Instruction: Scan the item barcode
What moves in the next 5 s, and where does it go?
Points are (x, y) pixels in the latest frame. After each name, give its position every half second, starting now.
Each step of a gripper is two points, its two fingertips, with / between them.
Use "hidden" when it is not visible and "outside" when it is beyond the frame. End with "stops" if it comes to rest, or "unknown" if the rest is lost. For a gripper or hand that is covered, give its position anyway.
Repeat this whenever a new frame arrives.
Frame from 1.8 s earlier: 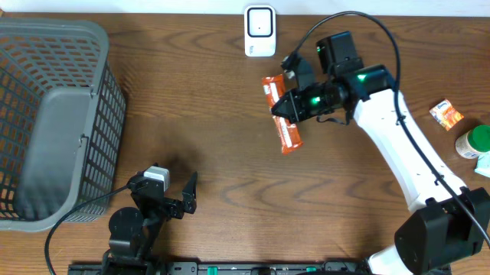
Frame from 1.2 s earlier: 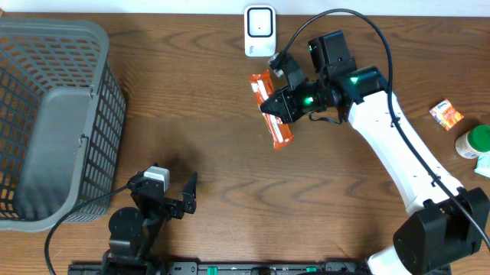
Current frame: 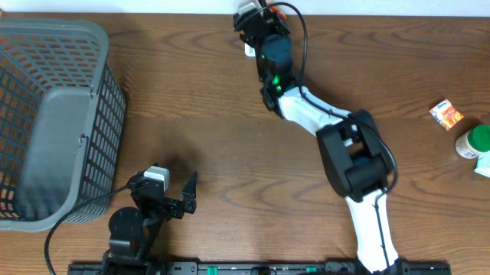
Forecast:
red snack bar wrapper: (265, 10) (253, 18) (247, 24) hidden (413, 117) (436, 131) (436, 131) hidden hidden (436, 131) (436, 131)
robot's right gripper: outside (249, 17)/(249, 17) (240, 26)/(240, 26) (320, 31)/(320, 31) (416, 110)/(416, 110) (424, 117)/(464, 110) (371, 35)/(421, 25) (333, 42)/(381, 26) (341, 5)/outside (372, 71)/(429, 67) (390, 124)/(440, 129)

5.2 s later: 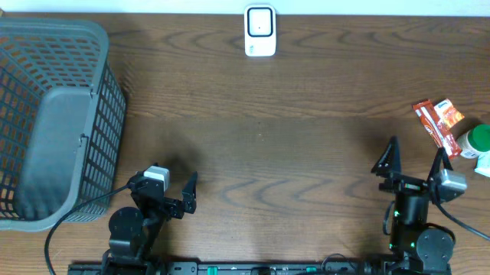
robot's left gripper: (158, 165)/(195, 174) (158, 165)/(195, 174) (158, 165)/(195, 174) (155, 163)/(192, 173) (142, 155)/(182, 163) (138, 154)/(179, 160) (130, 157)/(170, 157) stops
robot's right gripper: (395, 137)/(439, 147) (382, 150)/(419, 163) (378, 151)/(418, 162) stops

